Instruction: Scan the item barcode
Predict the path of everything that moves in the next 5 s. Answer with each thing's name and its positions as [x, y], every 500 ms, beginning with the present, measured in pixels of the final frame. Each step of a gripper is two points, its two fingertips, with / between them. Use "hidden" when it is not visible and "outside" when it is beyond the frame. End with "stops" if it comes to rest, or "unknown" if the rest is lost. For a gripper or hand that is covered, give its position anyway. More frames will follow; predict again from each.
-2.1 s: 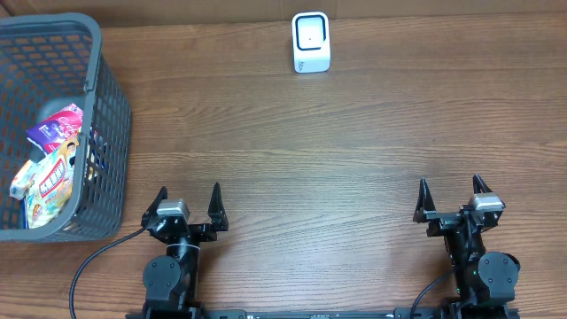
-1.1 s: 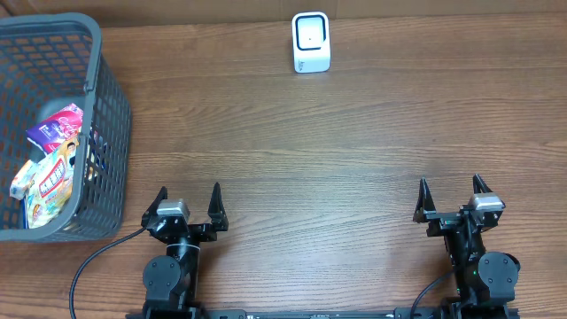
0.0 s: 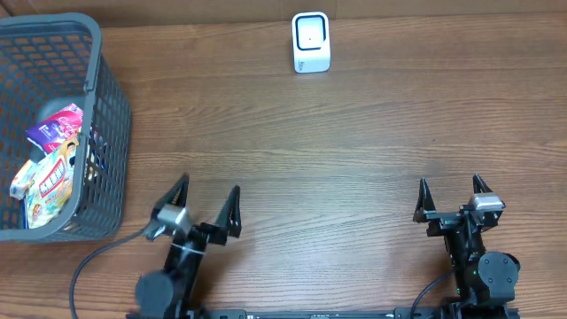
small orange tissue pack: [24, 179] [24, 179] hidden [24, 179] [24, 179] [24, 179] hidden hidden hidden hidden [37, 171]
robot's left gripper: [189, 174]/[233, 185] [151, 160]/[211, 174] [132, 107]/[196, 108] [18, 119]/[74, 80] outside [25, 179]/[35, 129] [60, 179]/[74, 135] [58, 187]/[74, 145] [74, 197]/[93, 159] [75, 187]/[75, 187] [36, 189]/[49, 164]

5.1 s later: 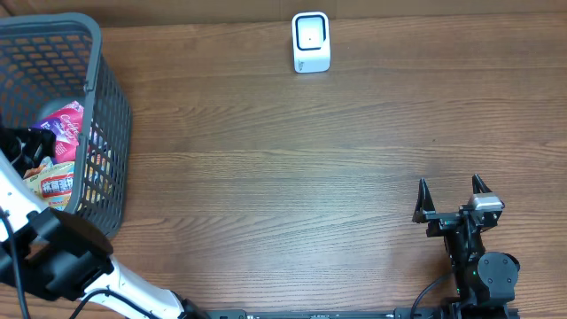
yellow snack bag: [60, 183] [67, 182] [69, 180] [66, 172] [64, 162] [74, 159] [74, 159] [74, 159] [74, 159] [74, 161] [68, 130]
pink and purple Carefree pack: [66, 133] [66, 133] [69, 127] [72, 122] stops
small orange tissue pack: [37, 171] [35, 163] [32, 156] [31, 150] [33, 150] hidden hidden hidden [35, 152] hidden hidden
robot's left gripper: [32, 207]/[53, 163] [71, 215]/[80, 173] [86, 192]/[87, 190] [55, 165]/[55, 164] [22, 133]/[22, 133] [55, 185]/[76, 145] [56, 178]/[82, 144] [82, 169]/[82, 169] [58, 139]/[63, 133] [69, 184]/[104, 158] [93, 164]/[93, 164]

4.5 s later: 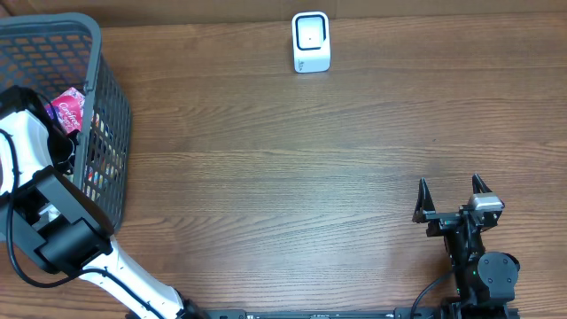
yellow snack bag: [74, 161] [68, 127] [58, 92] [102, 81] [291, 133] [319, 171] stops
robot's left gripper: [70, 183]/[105, 158] [93, 164]/[93, 164] [51, 107]/[51, 107] [97, 70]/[97, 70] [280, 139]/[280, 139] [273, 139]/[302, 137] [139, 88]/[187, 65] [129, 96]/[176, 70] outside/[31, 82] outside/[18, 132] [16, 181]/[42, 151]
robot's right gripper: [421, 180]/[471, 176] [421, 180]/[471, 176] [421, 180]/[471, 176] [421, 180]/[471, 176] [421, 180]/[471, 176] [421, 180]/[471, 176] [421, 180]/[470, 176] [386, 226]/[423, 182] [390, 197]/[427, 175] [394, 198]/[431, 189] [391, 211]/[426, 206]

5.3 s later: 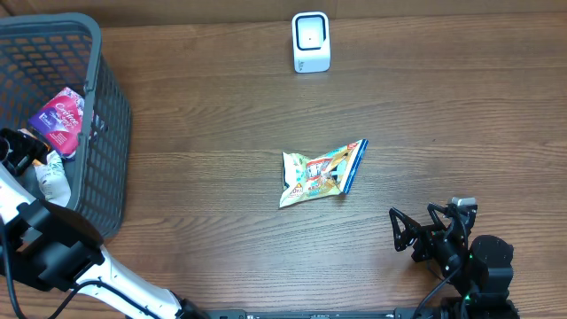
white tube with gold cap: [56, 189] [56, 189] [57, 188] [58, 175] [41, 116] [113, 60] [273, 128] [272, 142] [272, 156] [271, 166] [271, 166]
robot's left gripper: [14, 198]/[43, 166] [30, 206]/[64, 170] [47, 203]/[78, 176] [71, 197]/[71, 196] [38, 124]/[38, 124] [140, 44]/[141, 44] [269, 137]/[270, 138] [266, 156]/[294, 159] [233, 70]/[274, 69] outside [26, 140]/[51, 101]

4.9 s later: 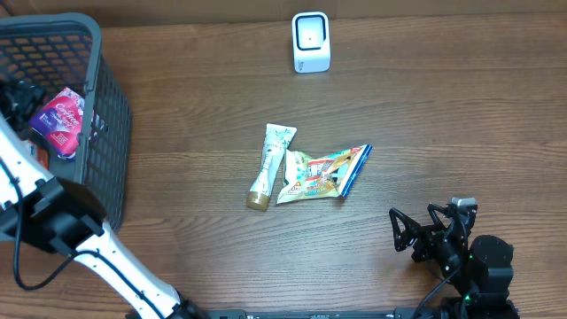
robot's left gripper: [16, 147]/[40, 106] [36, 138]/[65, 103] [27, 138]/[57, 101] [50, 171]/[85, 135] [47, 178]/[75, 139] [43, 142]/[69, 106] [65, 151]/[85, 125] [74, 143]/[74, 143] outside/[1, 92] [47, 157]/[69, 119] [75, 144]/[85, 118]

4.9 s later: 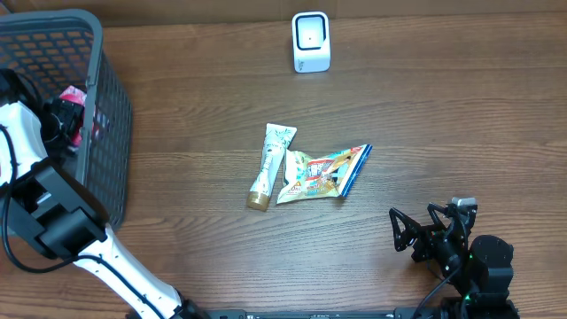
yellow snack bag: [322, 175] [322, 175] [322, 175] [322, 175] [324, 200] stops
pink and purple Carefree pack: [73, 120] [76, 121] [25, 57] [263, 98] [325, 150] [336, 154] [342, 156] stops
robot's left gripper: [69, 154]/[83, 118] [83, 133]/[83, 132] [6, 75]/[6, 75] [249, 105]/[249, 105] [315, 148]/[315, 148] [303, 111]/[347, 112] [102, 45]/[150, 20] outside/[9, 106] [8, 164]/[40, 128] [21, 168]/[62, 140] [14, 151]/[56, 128]

